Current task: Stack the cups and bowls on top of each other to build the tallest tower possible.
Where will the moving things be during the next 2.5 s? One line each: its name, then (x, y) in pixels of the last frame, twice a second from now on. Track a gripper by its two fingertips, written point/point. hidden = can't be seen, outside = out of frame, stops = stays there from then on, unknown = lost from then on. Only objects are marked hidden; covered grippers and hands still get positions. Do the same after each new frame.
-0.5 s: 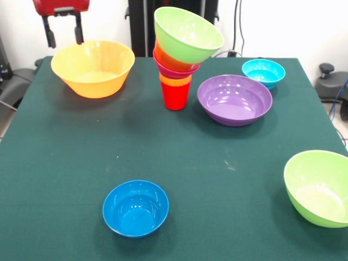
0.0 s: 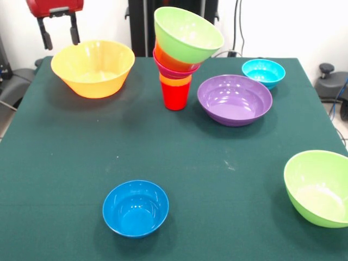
gripper: (77, 45)/(57, 48) (73, 46)/(54, 50) (76, 50)/(57, 54) (83, 56)/(66, 61) (91, 61)/(74, 67) (95, 64)/(78, 70)

